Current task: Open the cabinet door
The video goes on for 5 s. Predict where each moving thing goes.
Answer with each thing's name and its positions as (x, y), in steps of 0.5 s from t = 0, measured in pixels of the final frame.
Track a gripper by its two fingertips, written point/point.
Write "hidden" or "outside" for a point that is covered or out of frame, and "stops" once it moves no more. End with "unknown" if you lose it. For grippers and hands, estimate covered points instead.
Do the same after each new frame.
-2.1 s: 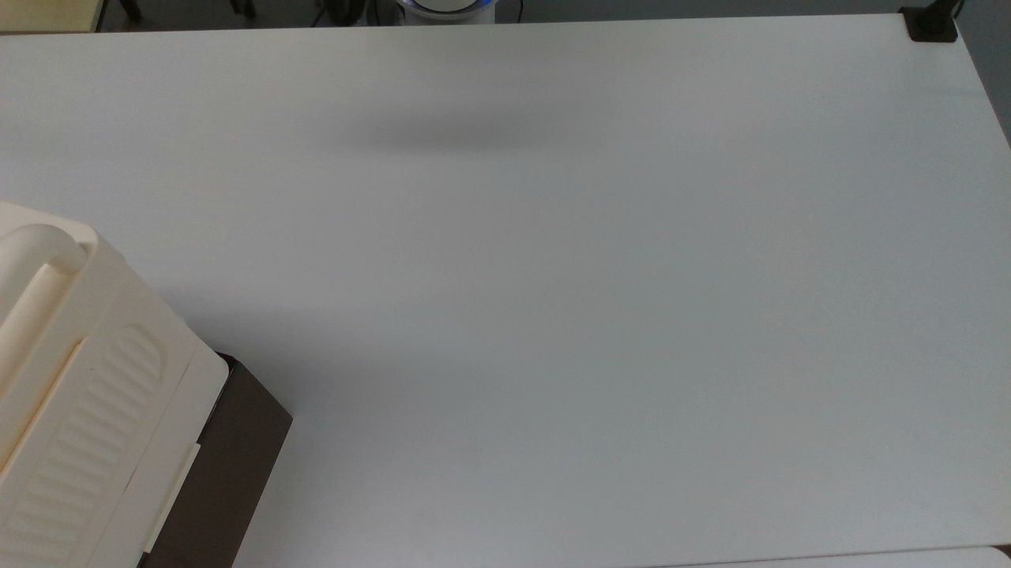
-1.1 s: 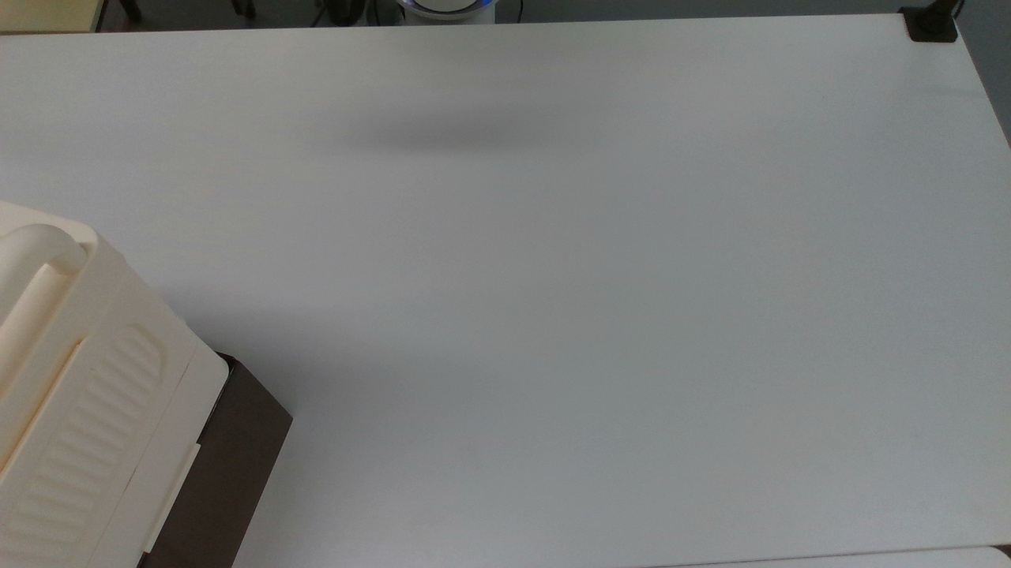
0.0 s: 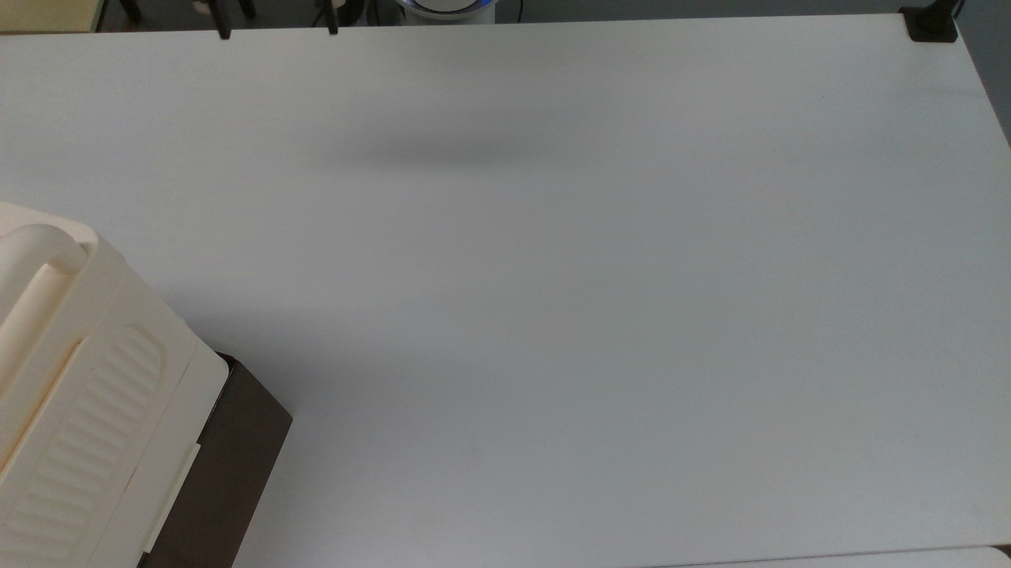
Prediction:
cream plastic cabinet door: hidden hidden hidden hidden hidden hidden hidden hidden (64, 211) (62, 173) (49, 131)
gripper: (238, 43)/(335, 38) (198, 130)/(268, 130) (144, 189)/(204, 195) (103, 228)/(161, 238) (74, 240)/(128, 252) (80, 258)/(123, 268) (94, 264)/(109, 268) (97, 248)/(112, 252) (123, 188)/(138, 190) (132, 144)/(148, 145) (73, 78)/(137, 77)

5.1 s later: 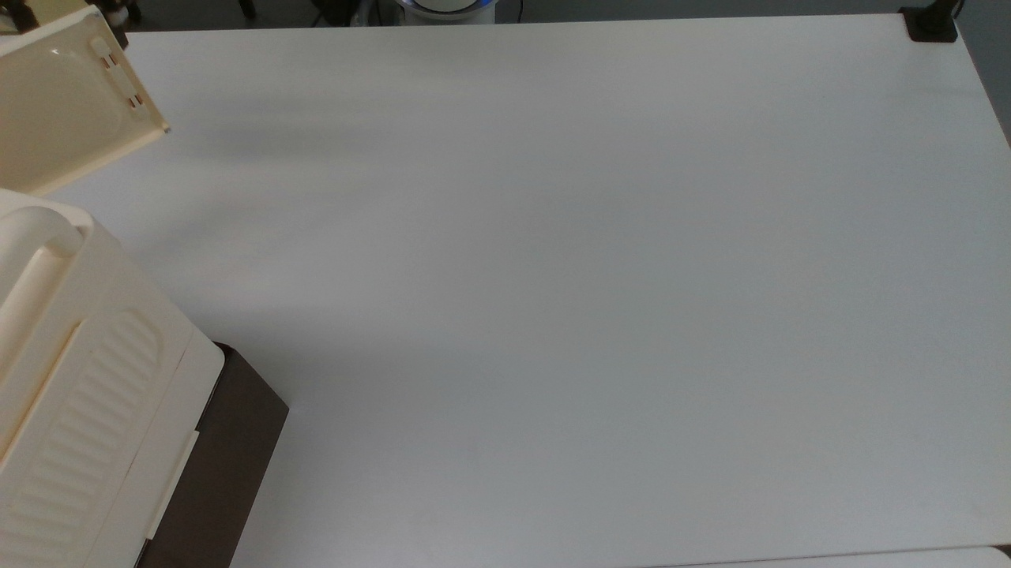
cream plastic cabinet door: (44, 120) (30, 103) (25, 96) (22, 93) (20, 91) (13, 85) (0, 69) stops
gripper: (58, 62)/(129, 60) outside outside (40, 5)/(124, 9) (27, 21)/(108, 29) outside/(68, 15) outside outside outside outside (311, 28)/(403, 34)

